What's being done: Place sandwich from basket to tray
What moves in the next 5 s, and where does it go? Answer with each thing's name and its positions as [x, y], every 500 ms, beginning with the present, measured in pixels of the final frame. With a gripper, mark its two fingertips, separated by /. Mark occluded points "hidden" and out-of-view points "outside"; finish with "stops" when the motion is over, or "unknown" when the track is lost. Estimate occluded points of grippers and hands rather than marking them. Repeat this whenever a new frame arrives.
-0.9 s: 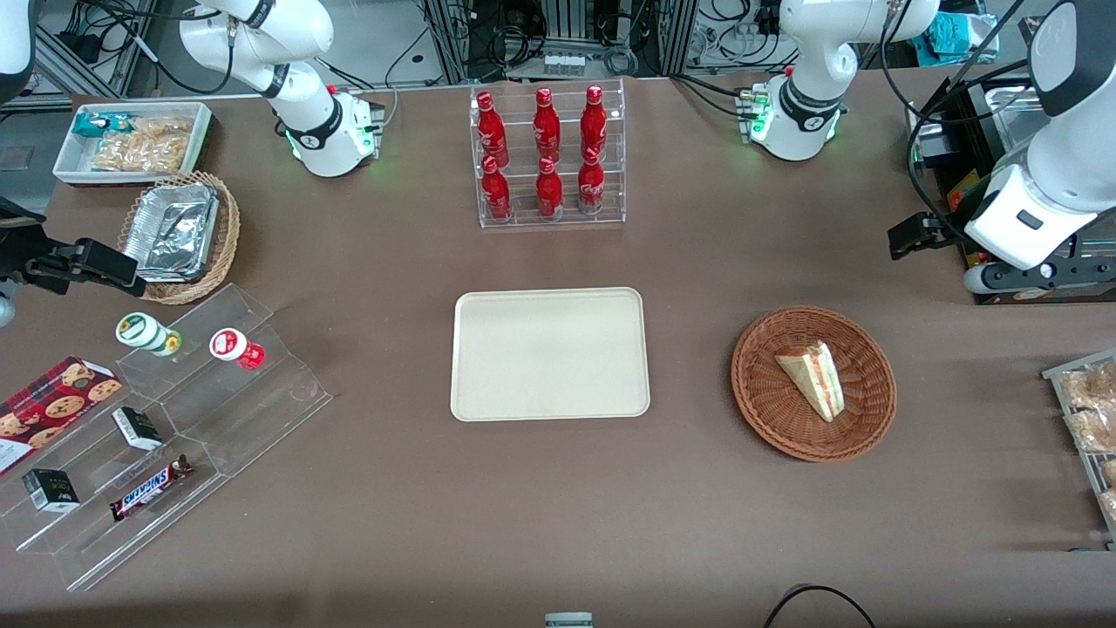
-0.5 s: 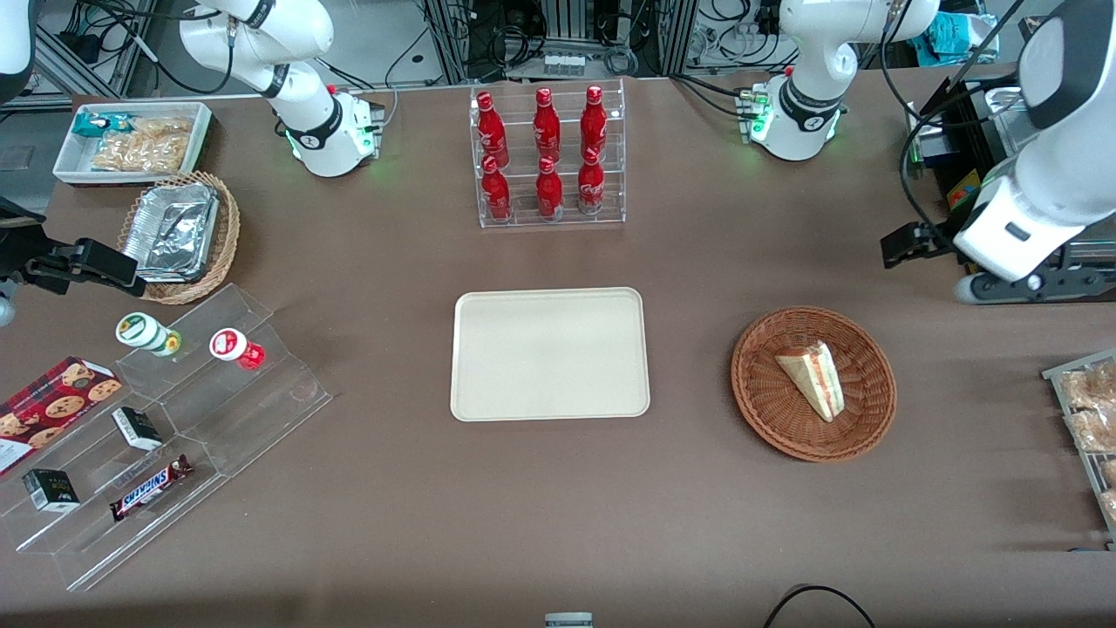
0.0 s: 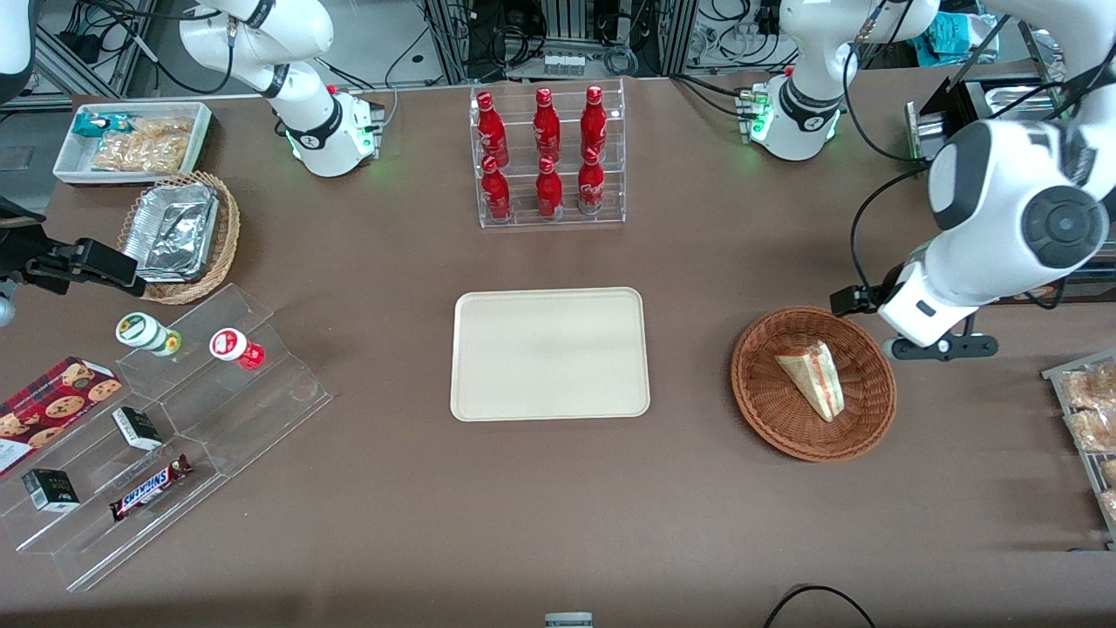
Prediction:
wedge sandwich: [814, 379] [814, 379] [814, 379] [808, 379] [777, 379] [746, 379] [695, 376] [613, 363] [566, 352] [559, 352] [552, 351]
gripper: [839, 312]/[897, 309] [815, 346]/[861, 328] [807, 371]/[842, 341] [796, 378]/[825, 351] [808, 366]/[819, 356] [779, 357]/[787, 354] [698, 356]/[707, 355] [611, 338]/[620, 338] [566, 329]/[574, 328] [548, 330]/[555, 330] [531, 337]/[558, 334]

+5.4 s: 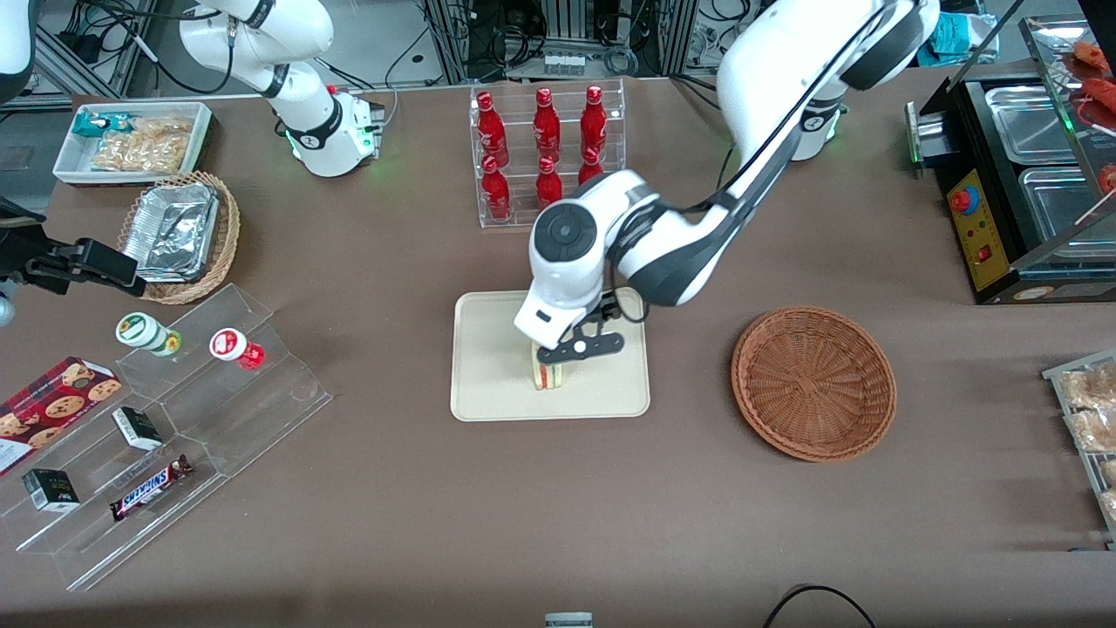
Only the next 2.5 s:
gripper: [549, 333]/[599, 323] [633, 352]/[684, 331] [717, 339]/[772, 320] [781, 288]/[840, 276] [879, 249]/[944, 250] [929, 253]/[1000, 255]

